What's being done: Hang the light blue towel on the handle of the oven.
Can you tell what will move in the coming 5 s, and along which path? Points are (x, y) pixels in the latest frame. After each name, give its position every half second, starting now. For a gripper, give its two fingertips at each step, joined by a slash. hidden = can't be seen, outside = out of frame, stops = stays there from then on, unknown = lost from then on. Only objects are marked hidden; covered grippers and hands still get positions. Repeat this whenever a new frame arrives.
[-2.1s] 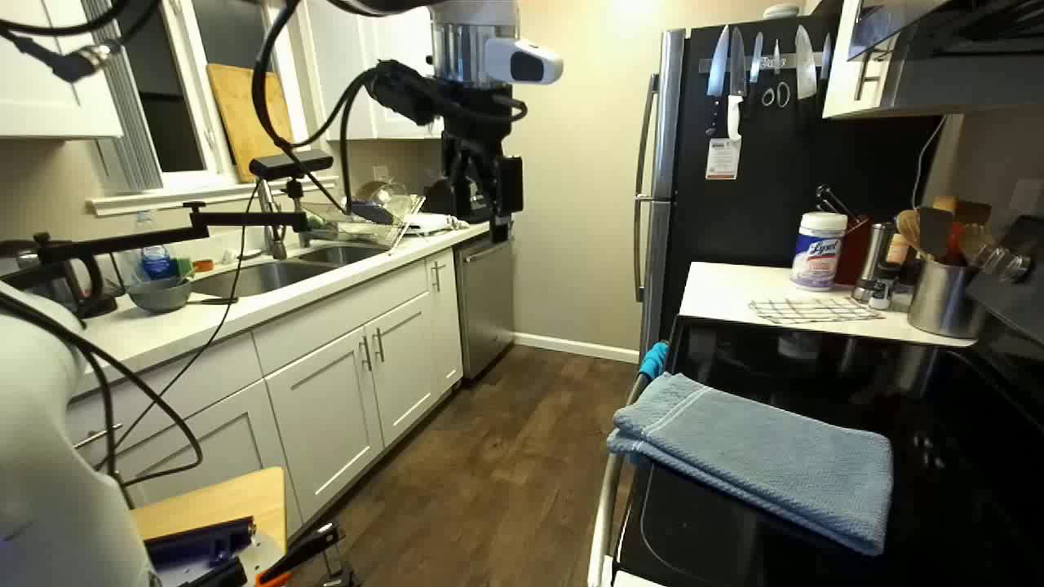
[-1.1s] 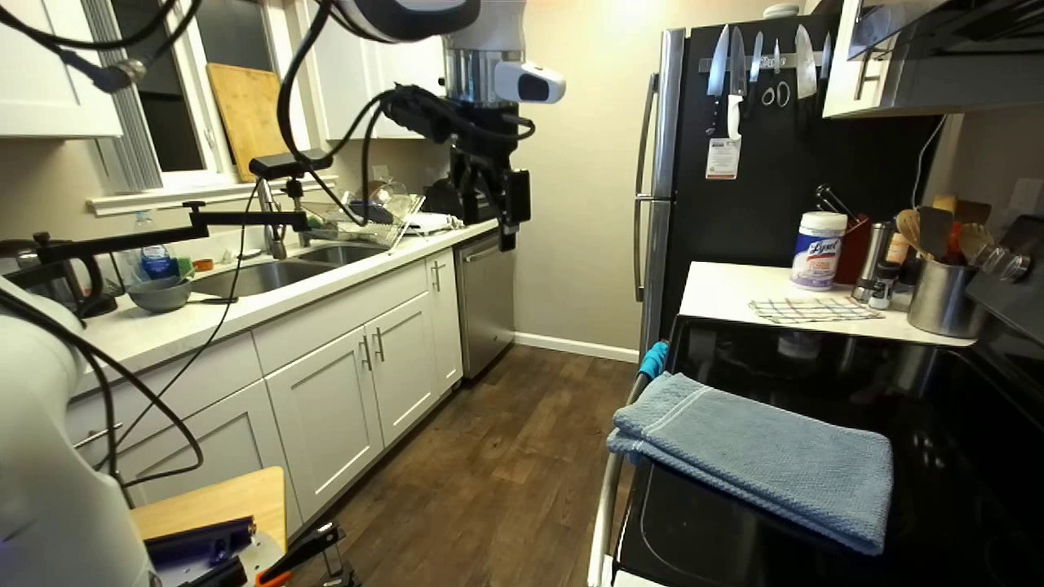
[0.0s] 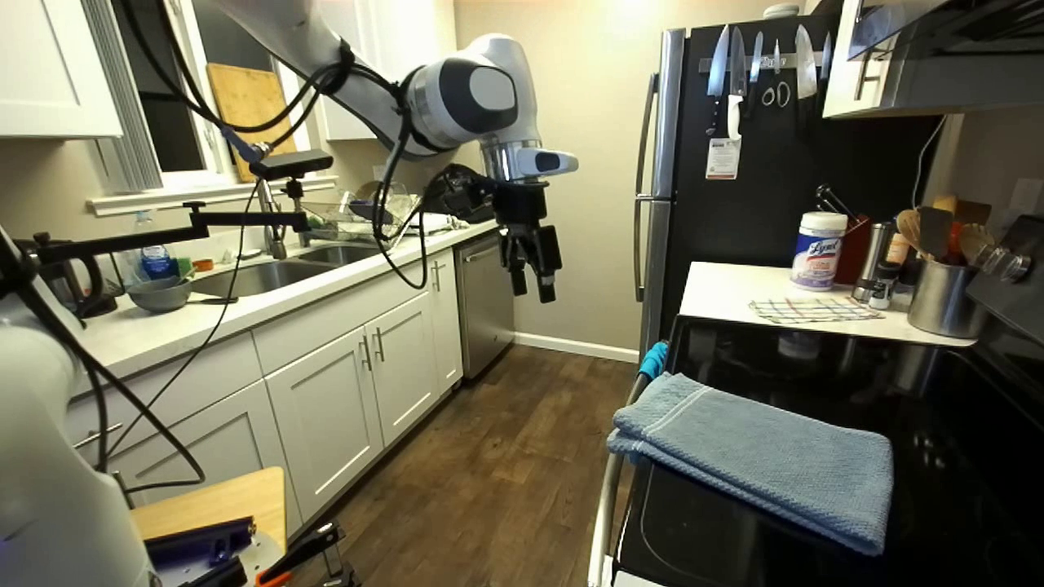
gripper: (547, 302)/(522, 295) (559, 333)/(534, 336) (584, 341)/(552, 356) (595, 342)/(562, 359) (595, 342)/(564, 359) (585, 351)/(567, 371) (596, 365)/(582, 388) (628, 366)/(614, 395) (640, 369)/(626, 402) (653, 378)/(638, 411) (658, 380)/(643, 414)

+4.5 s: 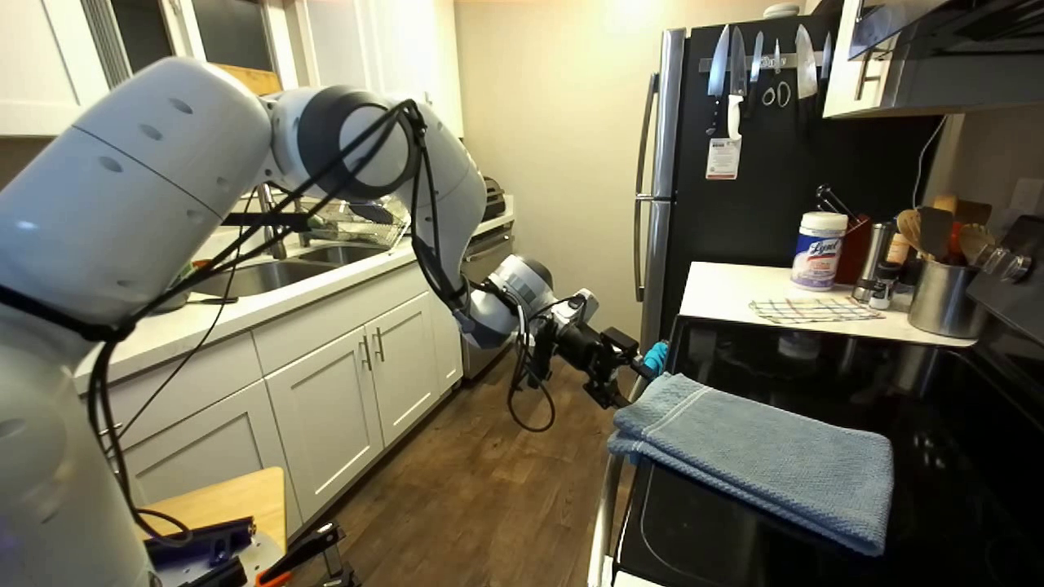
light blue towel: (763, 455) (763, 455) (763, 455) (763, 454) (763, 454) (761, 452) (752, 448) (730, 435) (689, 395) (655, 359) (625, 331)
gripper: (653, 377)/(638, 411) (658, 380)/(642, 414) (662, 374)/(649, 411) (667, 370)/(657, 404) (666, 382)/(661, 396) (662, 386)/(661, 389) (659, 367)/(659, 369) (639, 313)/(639, 315) (606, 242)/(606, 245) (586, 184)/(587, 187) (555, 153)/(556, 156)

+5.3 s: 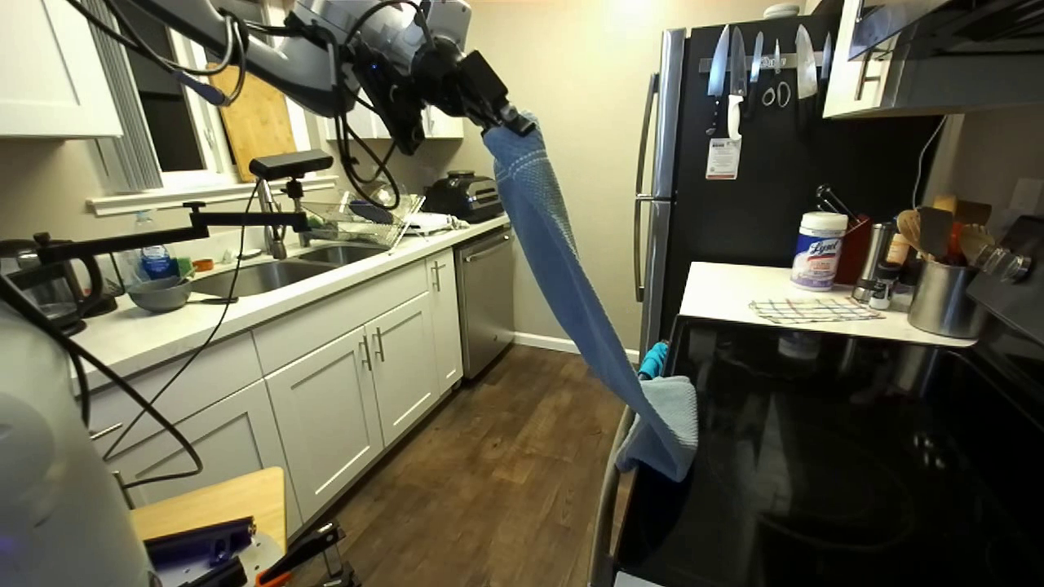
light blue towel: (597, 310) (549, 284) (519, 280) (502, 305) (513, 279) (515, 273) (541, 275) (569, 270) (567, 259) (560, 253) (594, 228)
gripper: (530, 130)/(531, 133) (506, 91)/(507, 95) (497, 63)/(499, 67) (499, 54)/(501, 57) (483, 59)/(485, 62) (504, 58)/(506, 61) (538, 75)/(540, 78) (569, 92)/(570, 94) (557, 32)/(558, 35) (563, 12)/(565, 15) outside/(594, 1)

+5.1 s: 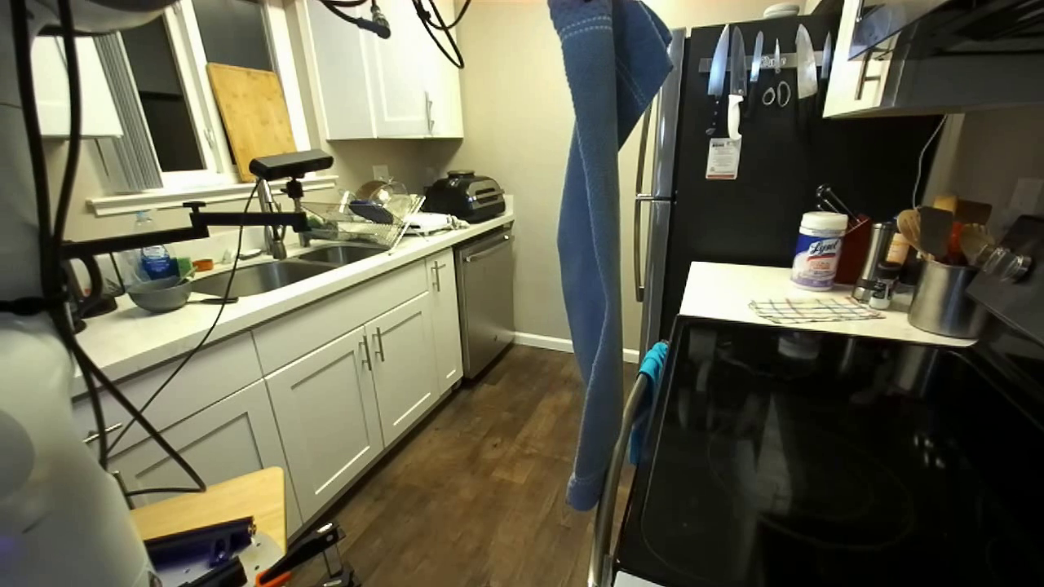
light blue towel: (599, 225) (608, 235) (631, 232) (636, 230) (640, 244) (655, 254) (652, 266) (651, 286) (656, 311) (659, 327) (664, 336)
gripper: outside outside outside outside (651, 8)/(652, 11) (657, 44)/(658, 47) (652, 75)/(653, 77) (650, 102)/(650, 104) (651, 135)/(652, 137) (658, 158)/(659, 160) (659, 173)/(659, 174)

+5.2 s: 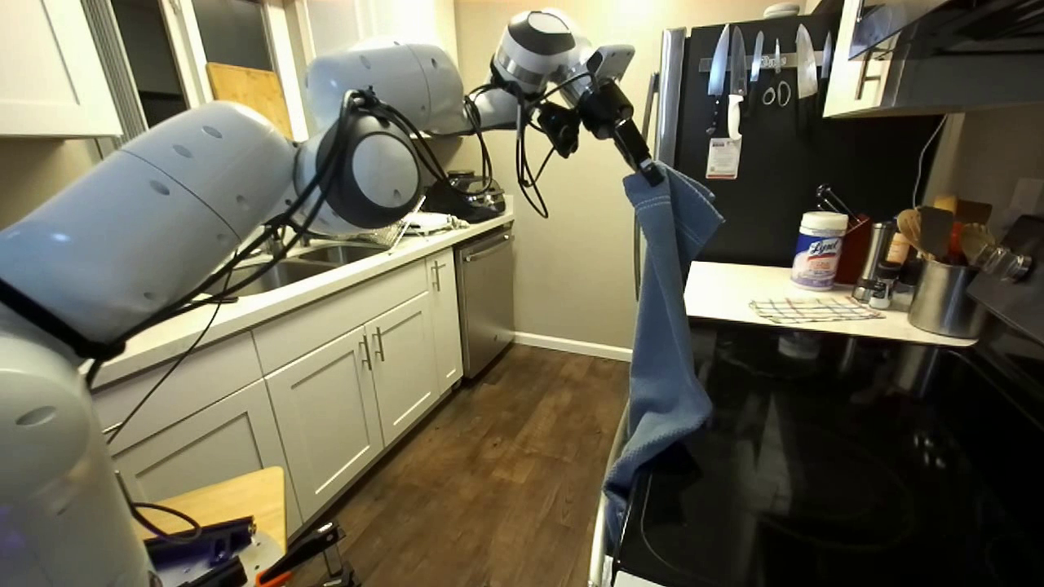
light blue towel: (666, 339) (659, 355) (649, 368) (644, 367) (635, 364) (620, 360) (604, 347) (589, 331) (578, 316) (573, 303) (573, 305)
gripper: (660, 183)/(660, 184) (648, 212)/(649, 213) (627, 240)/(628, 240) (625, 231)/(626, 231) (601, 219)/(602, 220) (578, 213)/(578, 214) (552, 199)/(553, 200) (544, 177)/(545, 179) (541, 150)/(542, 151) (536, 127)/(537, 128) (542, 129)/(543, 130)

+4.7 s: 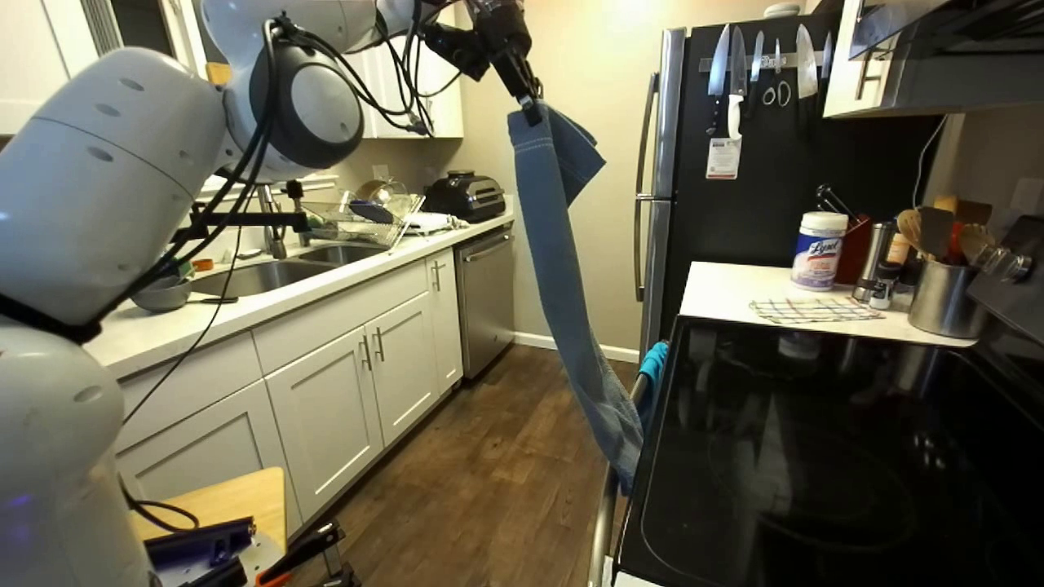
light blue towel: (573, 297) (573, 312) (586, 325) (599, 320) (612, 324) (624, 333) (621, 343) (617, 353) (613, 365) (607, 387) (602, 409)
gripper: (538, 123)/(539, 124) (544, 147)/(546, 148) (561, 177)/(563, 178) (585, 182)/(587, 182) (606, 197)/(607, 198) (628, 218)/(628, 219) (644, 241)/(643, 241) (637, 254)/(637, 255) (586, 254)/(585, 255) (533, 291)/(532, 292) (509, 362)/(508, 363)

